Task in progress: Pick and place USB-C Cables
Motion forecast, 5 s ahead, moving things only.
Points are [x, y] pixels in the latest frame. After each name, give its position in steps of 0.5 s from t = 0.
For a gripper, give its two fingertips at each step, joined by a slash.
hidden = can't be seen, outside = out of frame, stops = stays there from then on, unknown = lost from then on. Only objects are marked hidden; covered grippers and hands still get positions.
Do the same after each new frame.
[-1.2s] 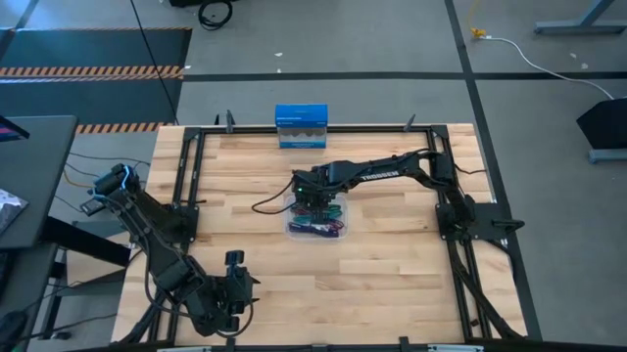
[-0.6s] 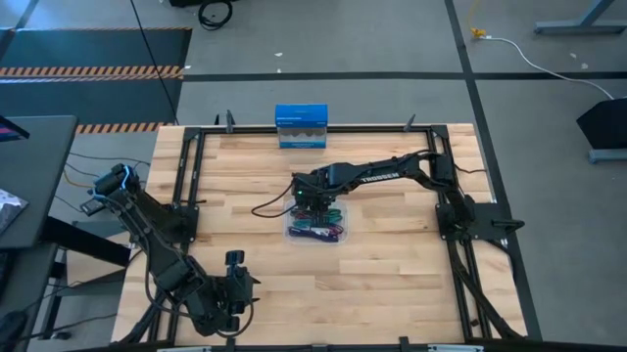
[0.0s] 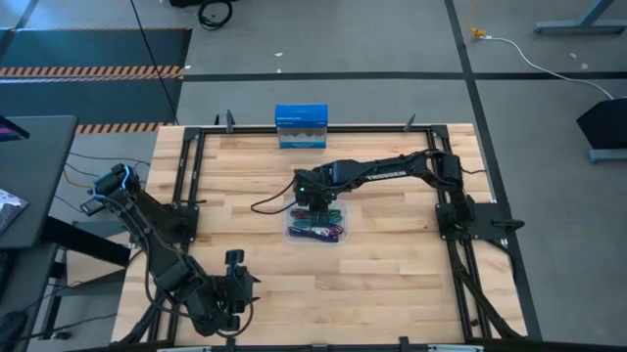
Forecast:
robot's left gripper: [260, 282]/[259, 298] [278, 249]/[279, 260] [297, 222]/[297, 223] [288, 204]/[288, 204] [262, 205]/[262, 205] [256, 213]/[256, 213] [254, 202]/[254, 203] [253, 200]/[253, 200] [247, 197]/[247, 198] stops
robot's right gripper: [312, 207]/[312, 202] [328, 209]/[328, 202] [346, 224]/[346, 217] [366, 212]/[365, 210] [375, 211]/[375, 210] [378, 213]/[378, 213] [379, 207]/[379, 207] [379, 199]/[379, 199] [386, 199]/[386, 198] [386, 193]/[386, 193] [386, 194]/[386, 193]

